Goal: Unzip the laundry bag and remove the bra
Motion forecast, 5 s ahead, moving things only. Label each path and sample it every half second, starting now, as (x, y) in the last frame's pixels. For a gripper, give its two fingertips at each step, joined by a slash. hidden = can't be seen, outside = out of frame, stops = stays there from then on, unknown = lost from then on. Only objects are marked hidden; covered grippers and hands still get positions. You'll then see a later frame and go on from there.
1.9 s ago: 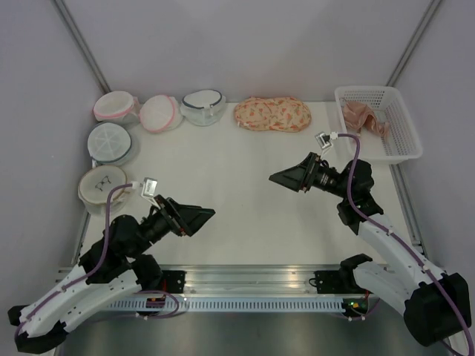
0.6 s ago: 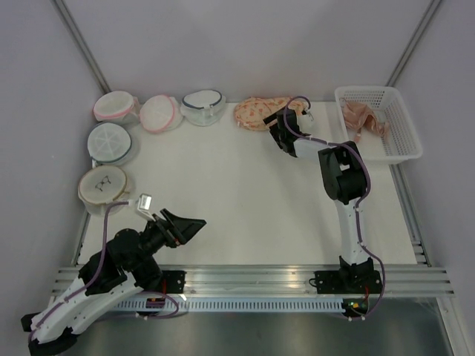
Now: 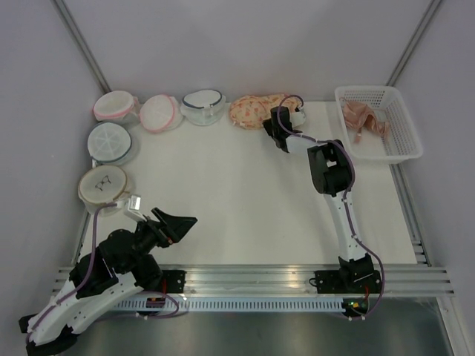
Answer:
peach patterned laundry bag: (266, 111) (298, 141) (279, 132) (263, 183) (283, 139) (249, 185) (240, 197) (240, 197) (240, 197) (240, 196) (239, 185)
robot's left gripper: (183, 223)/(195, 218) (183, 224)/(195, 219) (183, 224)/(196, 220) (183, 225)/(194, 220) (181, 227)/(193, 223) (175, 229)/(188, 224) (202, 233)/(215, 226) (242, 228)/(259, 215) (263, 236)/(277, 218) (255, 227)/(266, 208) (245, 206)/(250, 189)
robot's right gripper: (266, 123)/(266, 123) (300, 133)/(300, 133) (277, 132)/(277, 132) (264, 168)/(264, 168) (283, 147)/(283, 147) (236, 208)/(253, 189) (267, 175)/(291, 168) (272, 173)/(296, 168) (286, 170)/(311, 169) (291, 175)/(314, 174) (291, 183)/(309, 183)

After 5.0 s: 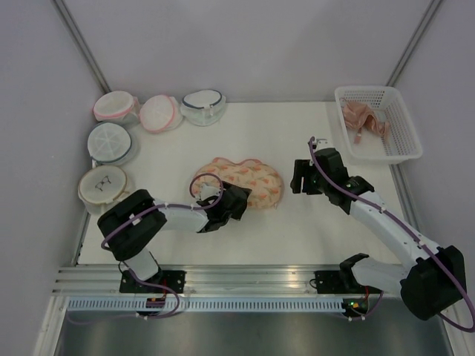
peach patterned laundry bag: (238, 184) (237, 189) (240, 194) (240, 193) (242, 193) (243, 191) (241, 192) (253, 185) (246, 180) (238, 184) (236, 188)
robot's left gripper: (244, 205)/(250, 190) (242, 205)/(242, 205) (239, 197)/(239, 197) (239, 197)/(239, 197) (241, 196)/(241, 196) (242, 197)/(242, 197) (240, 203)/(240, 203) (233, 199)/(249, 188) (229, 214)/(242, 199) (225, 228)/(233, 210) (236, 219)/(241, 200)
robot's right gripper: (291, 184)/(309, 184) (287, 198)/(295, 198) (278, 208)/(284, 205) (272, 223)/(278, 221) (266, 219)/(273, 217) (269, 208)/(269, 208) (281, 207)/(281, 207) (283, 212)/(283, 212) (270, 216)/(270, 216) (242, 223)/(242, 223) (241, 227)/(241, 227)

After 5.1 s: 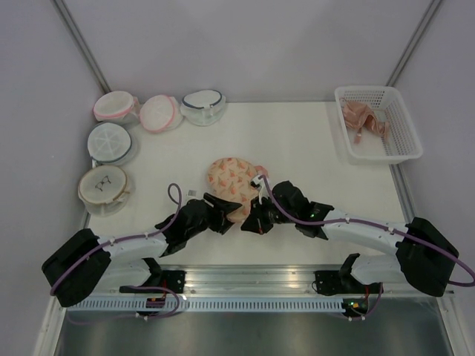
peach patterned laundry bag: (236, 188) (227, 188) (224, 204) (243, 199) (260, 187) (258, 187) (252, 190) (247, 191) (238, 194) (232, 201) (238, 194)
robot's left gripper: (237, 217)/(240, 204) (232, 209)/(233, 208) (224, 233)/(225, 232) (223, 230)/(240, 227) (231, 202)/(250, 193) (213, 223)/(226, 206) (224, 215)/(226, 195) (229, 209)/(229, 205) (223, 210)/(223, 210) (205, 221)/(205, 221) (210, 210)/(211, 209)
robot's right gripper: (241, 228)/(241, 228) (249, 225)/(249, 225) (259, 229)/(259, 229) (263, 227)/(263, 227) (269, 217)/(269, 217) (253, 215)/(253, 215) (238, 222)/(238, 222) (237, 223)/(237, 223) (256, 217)/(256, 217) (272, 212)/(272, 212) (279, 209)/(279, 209)

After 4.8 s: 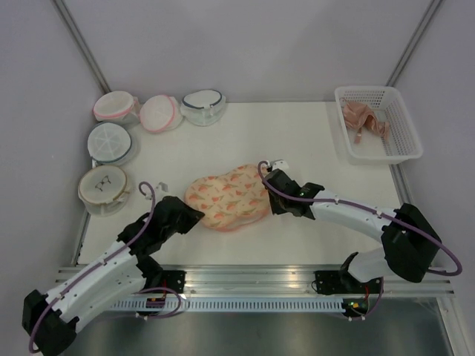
peach patterned laundry bag: (230, 197) (256, 187) (260, 185) (254, 190) (253, 190) (247, 187) (242, 185) (244, 190) (248, 193) stops
robot's left gripper: (201, 214)/(202, 214) (227, 179)/(242, 164) (218, 191)/(233, 174) (231, 215)/(240, 196) (255, 212)/(259, 202) (255, 208)/(255, 208) (248, 210)/(248, 210) (240, 220)/(240, 220) (243, 216)/(243, 216) (240, 224)/(240, 223) (242, 219)/(243, 219)
robot's right gripper: (276, 205)/(276, 205) (283, 213)/(283, 213) (273, 214)/(273, 214) (248, 224)/(248, 224) (249, 225)/(249, 225) (263, 223)/(263, 223) (274, 220)/(274, 220) (282, 217)/(282, 217) (279, 217)/(279, 217) (277, 225)/(277, 225) (286, 210)/(286, 210)

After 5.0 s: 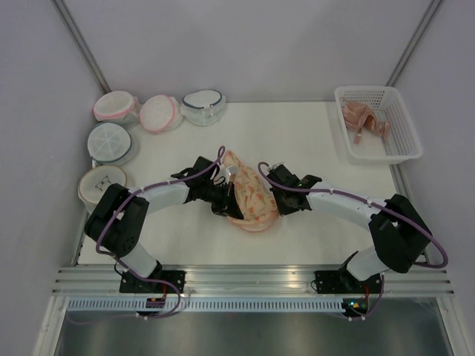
peach patterned laundry bag: (249, 194) (254, 211) (254, 211) (256, 211) (257, 211) (256, 209) (261, 206) (268, 205) stops
robot's left gripper: (242, 219)/(242, 219) (230, 220)/(243, 217) (213, 220)/(227, 213) (196, 213)/(206, 204) (187, 220)/(195, 209) (187, 221)/(195, 210) (193, 222)/(202, 210) stops
robot's right gripper: (285, 210)/(285, 210) (278, 203)/(302, 197) (260, 208)/(283, 199) (229, 235)/(249, 221) (233, 237)/(245, 228) (249, 218)/(249, 218) (280, 218)/(280, 218) (259, 227)/(269, 224) (249, 221)/(257, 218) (240, 225)/(253, 219) (253, 220)/(255, 219)

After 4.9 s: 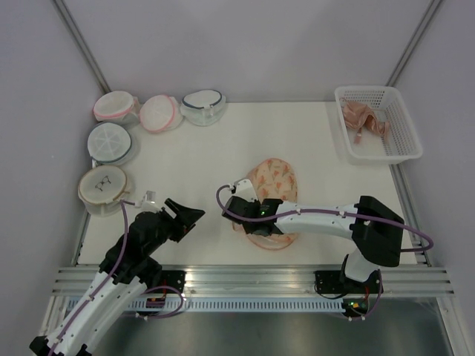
peach patterned laundry bag: (268, 205) (270, 205) (288, 202) (294, 205) (299, 207) stops
white bra: hidden (270, 205) (270, 205) (270, 205) (271, 205) (277, 200) (296, 166) (352, 105) (394, 71) (413, 59) (391, 88)
robot's right gripper: (250, 222)/(255, 220) (277, 201)/(277, 201) (327, 195)/(335, 201) (282, 189)/(309, 192) (248, 199)/(267, 194) (265, 200)/(265, 200) (276, 169)/(276, 169) (352, 81)/(352, 81) (415, 28)/(415, 28) (440, 11)/(440, 11) (400, 66)/(400, 66)

